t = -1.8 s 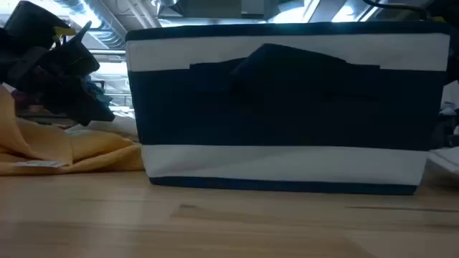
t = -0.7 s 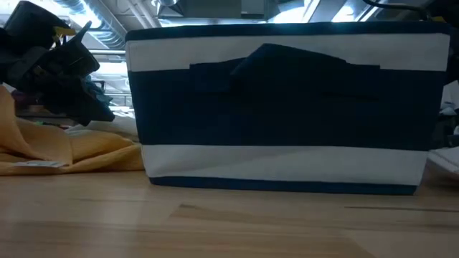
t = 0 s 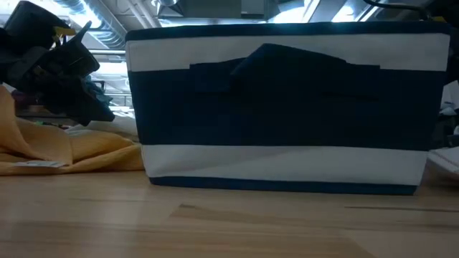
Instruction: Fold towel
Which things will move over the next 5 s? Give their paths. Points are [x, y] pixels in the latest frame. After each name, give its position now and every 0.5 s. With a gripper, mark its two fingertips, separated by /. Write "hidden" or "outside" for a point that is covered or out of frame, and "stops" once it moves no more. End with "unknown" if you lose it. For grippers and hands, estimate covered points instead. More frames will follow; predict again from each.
white plaid towel: [445, 161] [445, 161] [445, 161] [445, 161] [445, 161] [445, 161] [445, 161] [445, 160] [445, 159] [440, 129] [405, 79]
left gripper: [113, 118]/[86, 125] [113, 118]/[86, 125] [113, 118]/[86, 125] [113, 118]/[86, 125] [114, 117]/[101, 121] [114, 117]/[108, 120] [114, 117]/[108, 120] [114, 117]/[108, 120] [114, 117]/[108, 120] [114, 117]/[108, 120] [134, 65]/[129, 71]
right gripper: [402, 115]/[420, 118] [402, 112]/[420, 115] [400, 105]/[421, 107] [398, 97]/[423, 97] [401, 102]/[428, 102] [397, 121]/[426, 121] [401, 141]/[423, 141] [411, 146]/[424, 146] [420, 143]/[425, 143] [423, 68]/[428, 68] outside

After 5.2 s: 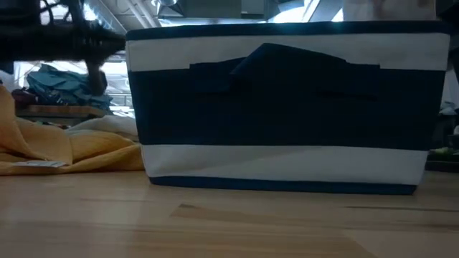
white plaid towel: [387, 57] [312, 47] [247, 47] [251, 49] [252, 50] [252, 50] [252, 50] [251, 50] stops
left gripper: [143, 39]/[140, 47] outside outside outside [229, 0]/[224, 9] [229, 0]/[224, 10] [231, 0]/[225, 4] [234, 1]/[229, 10] [228, 1]/[221, 6] [223, 0]/[216, 2] [227, 0]/[221, 3]

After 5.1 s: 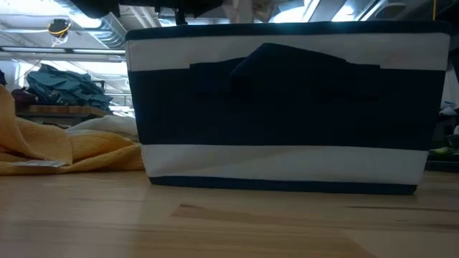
white plaid towel: [248, 50] [240, 50] [212, 50] [176, 57] [176, 57] [176, 57] [174, 58] [173, 66] [172, 79] [171, 76] [170, 74]
right gripper: outside outside outside outside outside [226, 57]/[255, 61] [214, 64]/[243, 67] [183, 39]/[208, 44] [135, 16]/[155, 21] [128, 17]/[157, 19] [120, 18]/[160, 17]

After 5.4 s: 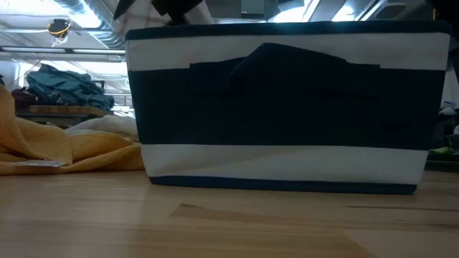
white plaid towel: [169, 72] [170, 72] [172, 72] [169, 69] [150, 65] [107, 62] [108, 65] [155, 79] [155, 79] stops
right gripper: [115, 19]/[162, 15] [120, 11]/[159, 11] [131, 21]/[162, 14] [125, 16]/[165, 21] outside outside outside outside outside outside outside

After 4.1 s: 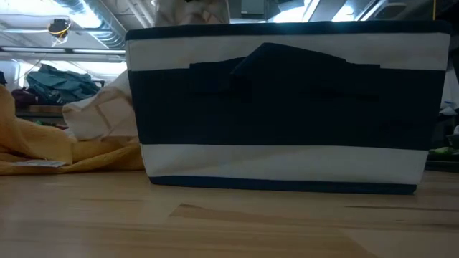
white plaid towel: [156, 79] [157, 78] [158, 78] [165, 75] [178, 69] [192, 63] [183, 61] [181, 61] [176, 63] stops

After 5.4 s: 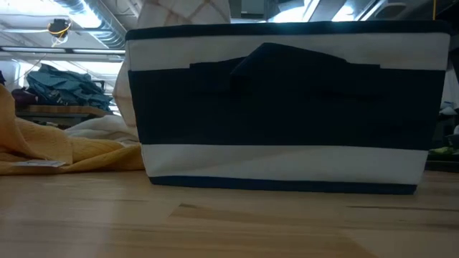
white plaid towel: [176, 64] [177, 64] [186, 69] [190, 69] [187, 66] [184, 62] [185, 61] [188, 61] [189, 62] [186, 68] [182, 74]
navy and white striped fabric basket: [287, 106] [287, 106] [287, 106] [287, 106] [287, 106] [287, 106] [287, 106] [287, 106] [287, 104] [290, 95] [292, 85]

